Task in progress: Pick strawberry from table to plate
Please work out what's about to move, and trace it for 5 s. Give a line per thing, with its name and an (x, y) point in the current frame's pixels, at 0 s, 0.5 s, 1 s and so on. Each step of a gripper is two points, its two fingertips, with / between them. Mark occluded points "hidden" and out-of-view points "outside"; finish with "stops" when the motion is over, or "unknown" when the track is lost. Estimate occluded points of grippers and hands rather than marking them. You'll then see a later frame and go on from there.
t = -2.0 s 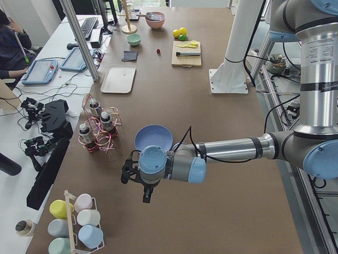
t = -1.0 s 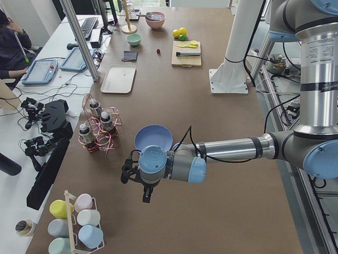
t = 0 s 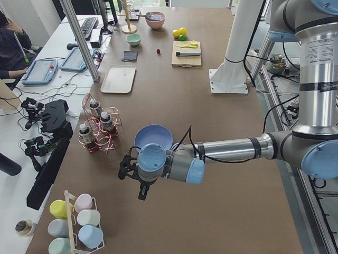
blue plate: (154, 139) (154, 139) (154, 139) (154, 139) (153, 138) (152, 136) (151, 135) (149, 126) (147, 116) (151, 101) (155, 87)
left gripper: (142, 199)/(143, 195) (129, 185)/(130, 181) (117, 172)/(119, 167) (124, 167)/(125, 163) (130, 165)/(131, 160) (136, 162)/(137, 157) (142, 160)/(143, 154) (140, 150)/(141, 145) (139, 140)/(140, 135) (146, 121)/(146, 117) (152, 102)/(153, 98)
right gripper: outside outside outside (157, 11)/(157, 10) (158, 11)/(158, 10) (158, 12)/(158, 10) (158, 12)/(158, 11) (158, 12)/(158, 11) (158, 13)/(158, 11) (156, 19)/(156, 17) (154, 25)/(154, 24)

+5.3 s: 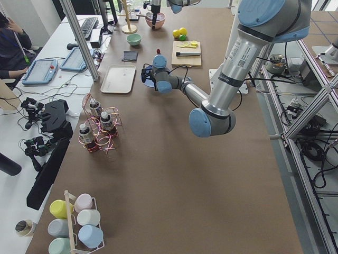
left gripper: (156, 91)/(156, 87) (158, 90)/(158, 86) (159, 89)/(159, 86) (159, 90)/(159, 87) (154, 93)/(155, 90) (152, 95)/(152, 92) (152, 95)/(152, 92) (152, 95)/(152, 92) (143, 112)/(143, 109) (129, 139)/(130, 135) (116, 165)/(117, 161)
right gripper: (153, 29)/(153, 28) (154, 31)/(154, 29) (154, 33)/(154, 31) (155, 36)/(155, 35) (157, 43)/(157, 41) (158, 48)/(158, 46) (158, 50)/(158, 48) (158, 52)/(158, 50) (158, 54)/(158, 52) (158, 56)/(158, 53) (157, 58)/(157, 55)

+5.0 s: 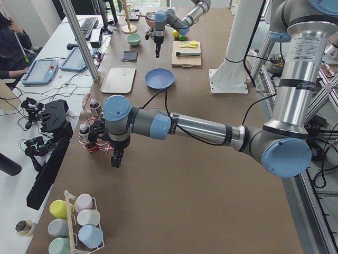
red strawberry: (157, 57) (162, 67) (161, 72) (159, 77) hidden hidden (160, 78) stops
left gripper: (115, 167)/(116, 162) (119, 192)/(120, 188) (120, 196)/(121, 191) (122, 198)/(123, 193) (122, 198)/(123, 193) (123, 196)/(124, 191) (123, 193)/(124, 188) stops
right gripper: (157, 58)/(157, 56) (162, 68)/(162, 66) (161, 74)/(161, 71) (159, 78)/(159, 76) (159, 80)/(159, 77) (156, 76)/(156, 72) (149, 67)/(150, 64) (148, 46)/(149, 44) (149, 21)/(149, 18) outside outside

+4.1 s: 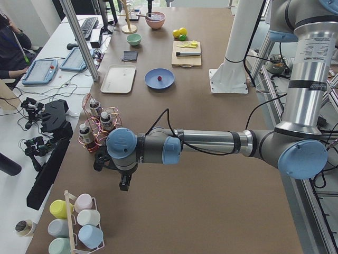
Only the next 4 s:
left gripper: (124, 190)/(125, 186) (124, 192)/(125, 187) (124, 193)/(125, 188) (125, 194)/(126, 189) (128, 197)/(129, 193) (132, 201)/(132, 196) (134, 202)/(134, 198) stops

